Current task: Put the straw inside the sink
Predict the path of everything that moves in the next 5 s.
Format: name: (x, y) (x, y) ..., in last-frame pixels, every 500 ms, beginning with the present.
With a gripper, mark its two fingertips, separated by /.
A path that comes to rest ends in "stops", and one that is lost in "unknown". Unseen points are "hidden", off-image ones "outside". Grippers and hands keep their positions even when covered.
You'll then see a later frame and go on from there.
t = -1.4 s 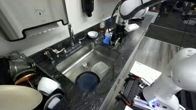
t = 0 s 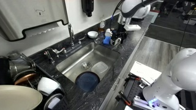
gripper: (121, 43)/(114, 44) (121, 44)/(113, 43) (120, 44)/(112, 42) (121, 44)/(113, 41) (116, 45)/(109, 42) (117, 44)/(110, 42) (117, 44)/(110, 41) (116, 45)/(110, 43) (117, 48)/(111, 46) (117, 50)/(111, 46) (115, 49)/(113, 47)

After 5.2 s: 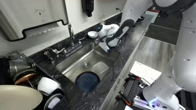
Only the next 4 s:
thin clear straw: (116, 46) (119, 46) (118, 45) (118, 45) (116, 45) (113, 43) (109, 46) (102, 54) (96, 62)
gripper: (115, 48)/(114, 47) (115, 48)/(115, 47) (115, 47)/(114, 46) (115, 47)/(114, 46) (114, 45)/(114, 45) (112, 43)/(111, 43) (110, 40)/(109, 40) (108, 37)/(107, 37) (108, 37)/(107, 36)

